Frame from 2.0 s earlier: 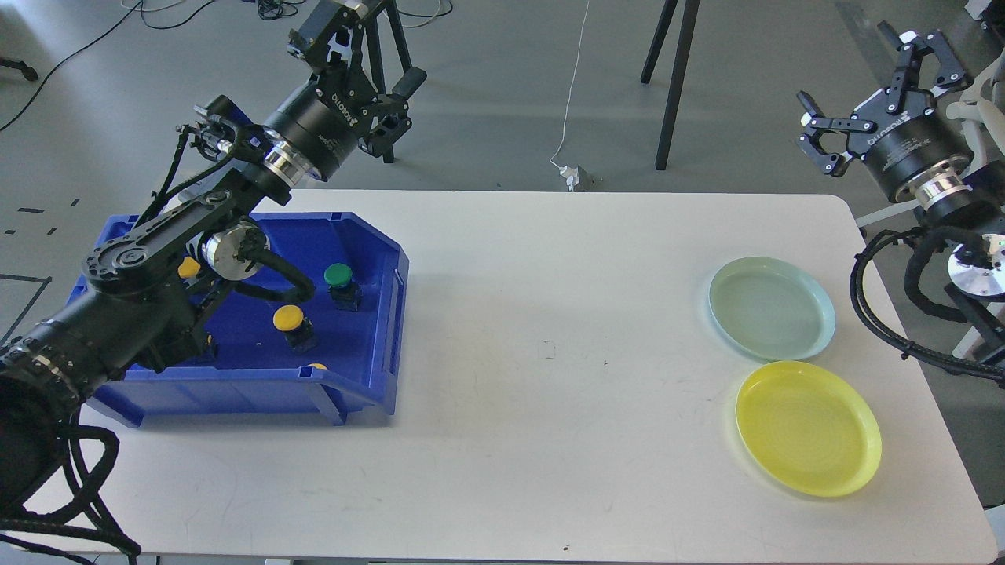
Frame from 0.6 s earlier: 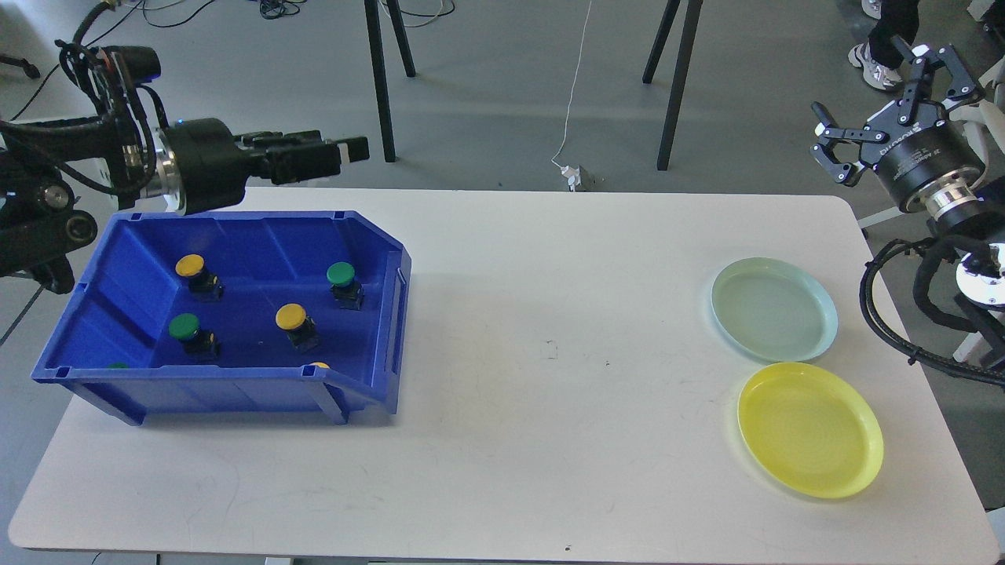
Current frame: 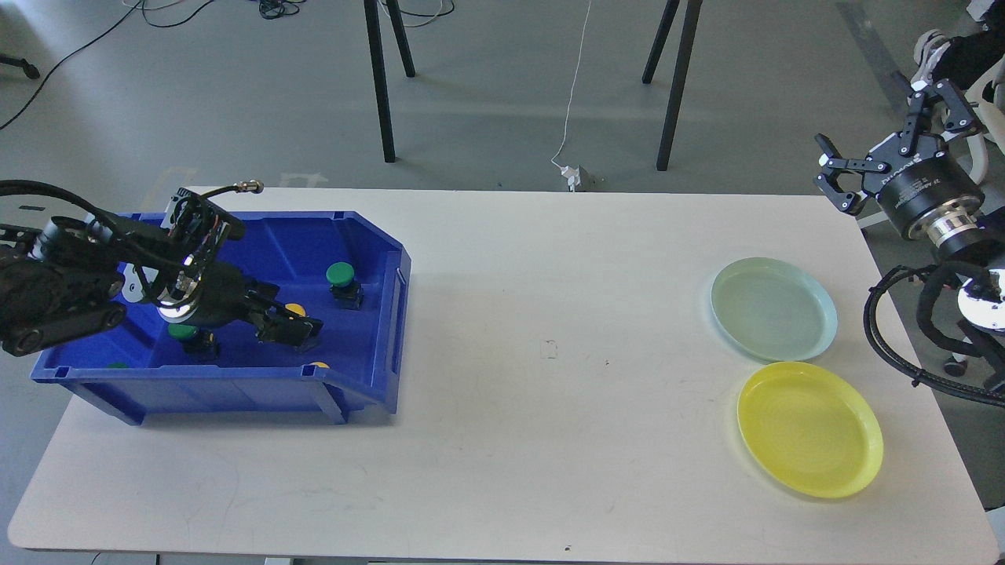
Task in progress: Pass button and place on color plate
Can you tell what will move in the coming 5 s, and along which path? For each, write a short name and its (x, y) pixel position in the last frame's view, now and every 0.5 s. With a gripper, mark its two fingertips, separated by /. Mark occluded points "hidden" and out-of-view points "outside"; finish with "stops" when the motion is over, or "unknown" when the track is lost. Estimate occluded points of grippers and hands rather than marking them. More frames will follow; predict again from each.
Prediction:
yellow push button: (295, 325) (297, 323) (297, 323) (342, 272) (387, 221) (538, 201) (610, 197) stops
robot's left gripper: (306, 325)/(263, 294) (296, 332)/(255, 304) (294, 327)/(276, 315) (292, 318)/(291, 317) (319, 229)/(318, 228) (562, 178)/(560, 178) (583, 197)/(582, 198) stops
robot's right gripper: (893, 75)/(822, 132) (890, 82)/(820, 138) (894, 93)/(824, 148) (894, 103)/(826, 157) (885, 110)/(819, 165) (757, 170)/(718, 237) (642, 164)/(607, 235) (650, 159)/(610, 233) (648, 159)/(608, 233) (622, 167)/(597, 216) (606, 188)/(605, 192)

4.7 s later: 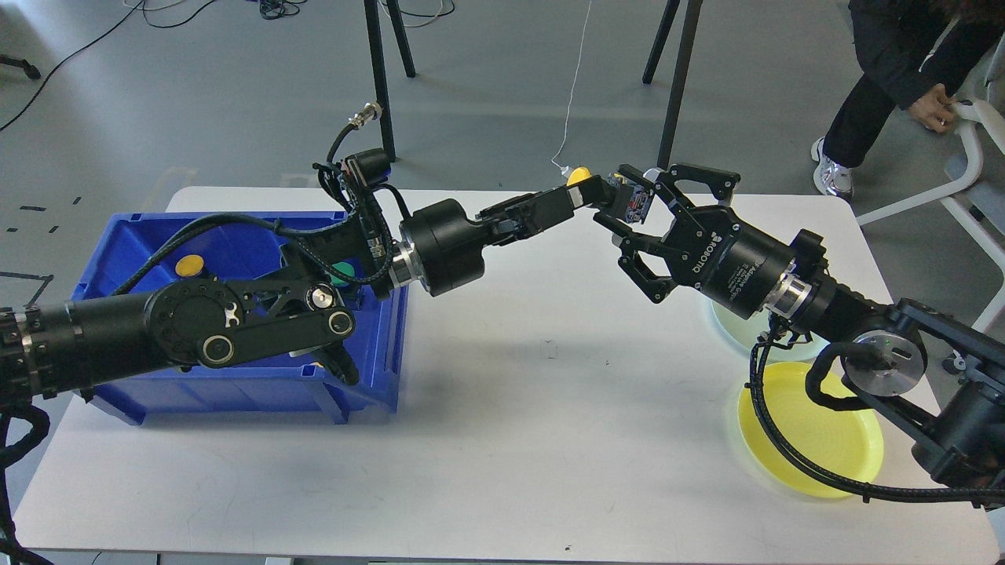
yellow push button: (611, 195) (614, 199) (648, 202) (732, 293) (816, 383) (832, 406) (838, 406) stops
green push button: hidden hidden hidden hidden (193, 334) (193, 334) (193, 334) (193, 334) (194, 334) (201, 336) (216, 314)
robot's left gripper: (584, 195)/(582, 196) (592, 194)/(569, 200) (579, 166)/(551, 187) (566, 148)/(541, 176) (540, 124)/(518, 154) (337, 139)/(307, 153) (222, 282)/(173, 269) (214, 311)/(164, 294) (201, 326)/(150, 310) (205, 333)/(171, 322) (197, 335)/(187, 332)
robot's right gripper: (611, 182)/(603, 197) (606, 189)/(604, 191) (638, 196)/(637, 197) (869, 362)/(867, 363) (877, 401)/(847, 431) (888, 369)/(835, 417) (946, 114)/(850, 172) (939, 130)/(846, 185) (937, 139)/(844, 193) (932, 151)/(841, 203) (933, 156)/(842, 208)

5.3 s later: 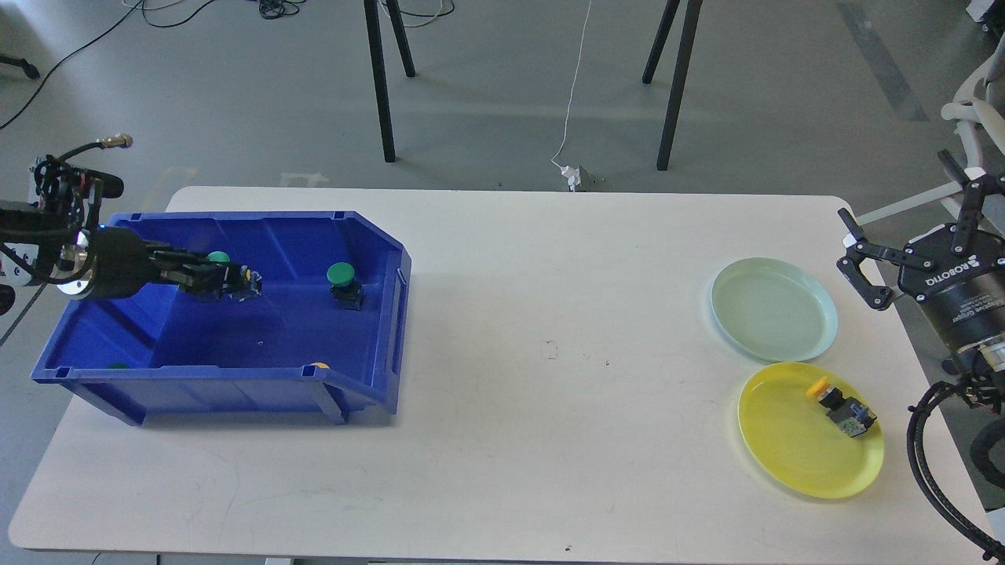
green push button: (232, 276) (507, 165) (551, 175) (566, 178) (567, 175) (568, 173) (618, 167) (707, 183) (783, 280) (779, 297) (777, 303)
robot's left gripper: (222, 266)/(212, 263) (486, 160)/(481, 164) (540, 179)/(535, 184) (542, 177)/(537, 183) (542, 177)/(537, 182) (542, 178)/(537, 184) (539, 163)/(520, 191) (537, 161)/(519, 190) (536, 164)/(518, 194) (517, 138)/(502, 173) (418, 68)/(438, 137)
robot's right gripper: (940, 154)/(847, 206) (865, 202)/(798, 262) (707, 168)/(662, 240) (644, 129)/(600, 206) (597, 147)/(570, 206) (585, 163)/(580, 173) (589, 169)/(585, 176) (745, 170)/(741, 175) (801, 283)/(788, 301) (818, 258)/(780, 311) (872, 81)/(801, 146)

